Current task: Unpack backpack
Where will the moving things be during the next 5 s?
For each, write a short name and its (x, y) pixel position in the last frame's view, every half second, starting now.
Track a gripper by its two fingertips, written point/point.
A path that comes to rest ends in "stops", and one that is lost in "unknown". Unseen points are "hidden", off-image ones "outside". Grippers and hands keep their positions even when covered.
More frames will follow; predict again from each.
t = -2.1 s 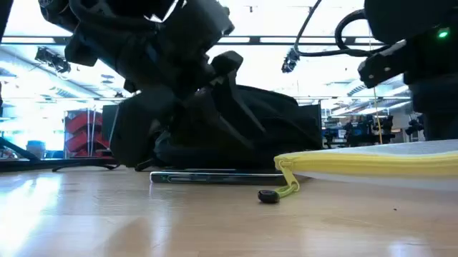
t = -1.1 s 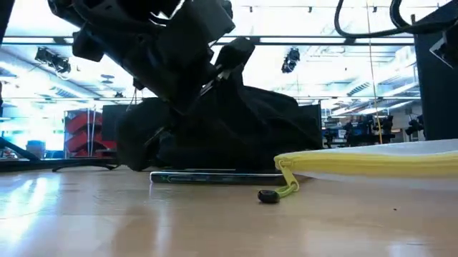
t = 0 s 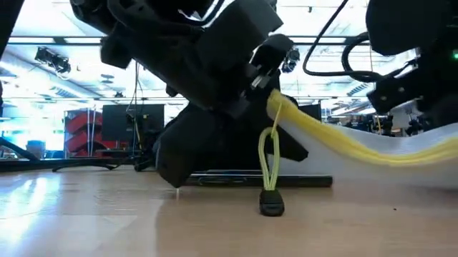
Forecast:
white mesh pouch with yellow zipper: (372, 151) (336, 137) (318, 133) stops
smartphone in clear case: (254, 179) (254, 179) (238, 179) stops
black backpack: (235, 130) (229, 131) (220, 132) stops
black and silver calculator: hidden (419, 158) (401, 158) (404, 158) (397, 150) (391, 149) (388, 148) (386, 149) (389, 153) stops
left gripper: (305, 156)/(307, 151) (240, 113)/(243, 107) (201, 101)/(204, 96) (214, 101)/(217, 95) (230, 96)/(233, 91) (233, 96)/(236, 91) (235, 94)/(239, 89) (237, 93)/(241, 88) (243, 89)/(247, 84) (251, 79)/(256, 72) (259, 68)/(262, 61)
right gripper: (437, 153)/(454, 153) (361, 143)/(386, 143) (288, 116)/(302, 111) (309, 41)/(318, 40) (253, 123)/(293, 111) (272, 132)/(302, 117) (256, 114)/(272, 116) (252, 112)/(258, 118) (264, 123)/(270, 125) (266, 125)/(272, 126) (281, 120)/(287, 121)

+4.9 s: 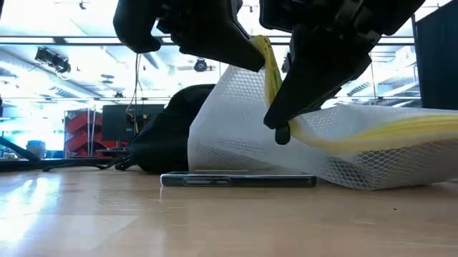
white mesh pouch with yellow zipper: (321, 133) (318, 130) (311, 107) (304, 109) (297, 133) (301, 133) (293, 150) (290, 157) stops
black and silver calculator: (390, 154) (390, 153) (386, 130) (369, 128) (376, 157) (379, 157) (377, 160) (375, 162) (372, 165) stops
left gripper: (260, 69)/(263, 62) (255, 64)/(259, 59) (227, 29)/(230, 23) (198, 36)/(203, 30) (184, 74)/(190, 69) (184, 69)/(189, 62) outside (249, 13)/(252, 4) (294, 33)/(299, 20) (316, 116)/(322, 95) (300, 146)/(307, 139)
right gripper: (266, 125)/(272, 126) (342, 99)/(348, 99) outside outside outside (370, 69)/(378, 69) (382, 99)/(404, 104) (372, 92)/(398, 99) (363, 35)/(379, 40) (340, 44)/(346, 50) (359, 52)/(374, 59)

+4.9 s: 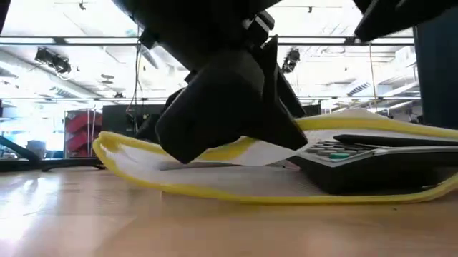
white mesh pouch with yellow zipper: (290, 160) (297, 155) (295, 149) (294, 143) (298, 130) (297, 123) (291, 122) (285, 125) (281, 133) stops
black and silver calculator: (374, 166) (369, 165) (360, 157) (351, 149) (328, 104) (323, 57) (338, 20) (346, 3) (351, 1) (385, 53) (420, 105)
black pen: (399, 141) (397, 141) (372, 147) (346, 153) hidden (333, 155) (331, 155) stops
left gripper: (300, 148)/(307, 141) (301, 138)/(305, 132) (294, 126)/(298, 120) (287, 115)/(292, 109) (273, 104)/(277, 98) (263, 100)/(268, 95) (259, 104)/(264, 99) (254, 110)/(259, 105) (249, 116)/(254, 111) stops
right gripper: (356, 34)/(362, 41) (372, 127)/(421, 134) (359, 131)/(395, 138) (345, 134)/(368, 143) (327, 78)/(345, 88) outside outside outside outside outside outside

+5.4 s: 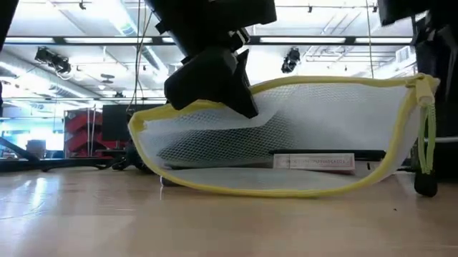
white mesh pouch with yellow zipper: (282, 135) (294, 129) (300, 125) (300, 132) (306, 140) (313, 147) stops
black backpack: (217, 132) (217, 132) (217, 132) (217, 132) (217, 132) (217, 132) (213, 134) (203, 135) (188, 134) (181, 133) (181, 133)
black and silver calculator: (447, 146) (449, 157) stops
black pen: (328, 154) (334, 156) (335, 158) (330, 158) (326, 158) (320, 158) (318, 158) stops
small white and pink box: (314, 161) (320, 164) (324, 168) (324, 169) (321, 169) (321, 168) (319, 168) (317, 168) stops
left gripper: (252, 117)/(258, 113) (267, 109)/(273, 105) (283, 101)/(289, 96) (286, 102)/(293, 96) (284, 100)/(292, 93) (263, 71)/(270, 65) (233, 109)/(240, 103) (200, 147)/(208, 141) (179, 121)/(185, 116) (200, 60)/(205, 55) (245, 116)/(251, 111)
right gripper: (433, 121)/(454, 125) outside (297, 85)/(308, 89) (346, 121)/(353, 135) (362, 141)/(368, 157) (369, 153)/(375, 170) (366, 154)/(370, 170) (365, 154)/(368, 170) (368, 155)/(371, 171) (362, 157)/(364, 172) (355, 163)/(359, 172)

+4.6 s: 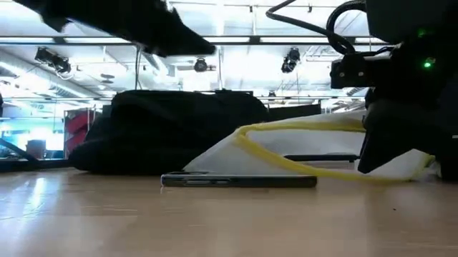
white mesh pouch with yellow zipper: (313, 148) (313, 148) (313, 144) (318, 148) (297, 150) (297, 150) (297, 150) (291, 149) (279, 146) (269, 142) (260, 139)
smartphone in clear case: (238, 179) (238, 179) (238, 179) (239, 191) stops
black backpack: (181, 133) (181, 133) (179, 135) (174, 132) (172, 133) (153, 134) (140, 134) stops
left gripper: (210, 54)/(215, 48) (254, 132)/(260, 126) (247, 157)/(254, 151) (233, 164)/(242, 157) (242, 139)/(249, 132) (211, 148)/(219, 142) (199, 125)/(206, 120) (219, 95)/(226, 89) (237, 123)/(245, 115) (238, 139)/(246, 132) (239, 155)/(247, 150)
right gripper: (359, 158)/(361, 172) (354, 164)/(359, 172) (356, 161)/(361, 168) (354, 161)/(359, 168) (351, 161)/(357, 168) (352, 162)/(358, 169) (353, 162)/(358, 169) (342, 162)/(347, 169) (318, 161)/(326, 169) (299, 159)/(311, 167) (279, 157)/(296, 166)

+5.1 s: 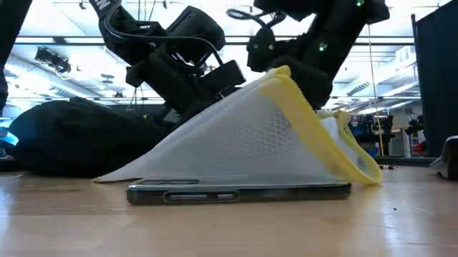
white mesh pouch with yellow zipper: (258, 138) (256, 140) (258, 143) (265, 142) (268, 152) (268, 160) (268, 160) (268, 150) (267, 141) (268, 138) (272, 142)
black pen: hidden hidden (329, 158) (367, 133) (414, 126) (436, 158) (442, 183) stops
left gripper: (240, 158)/(247, 153) (242, 158)/(248, 153) (242, 158)/(248, 153) (241, 158)/(248, 153) (240, 158)/(247, 153) (240, 158)/(246, 153) (237, 159)/(244, 154) (232, 157)/(239, 152) (230, 155)/(238, 150) (233, 156)/(240, 151) (236, 159)/(243, 154)
right gripper: (276, 157)/(293, 166) (273, 160)/(290, 167) (285, 163)/(296, 167) (319, 141)/(327, 142) (384, 136)/(395, 136) (413, 153)/(432, 154) (375, 157)/(391, 158) (335, 148)/(348, 151) (308, 147)/(321, 151) (307, 156)/(321, 159) (315, 158)/(328, 161)

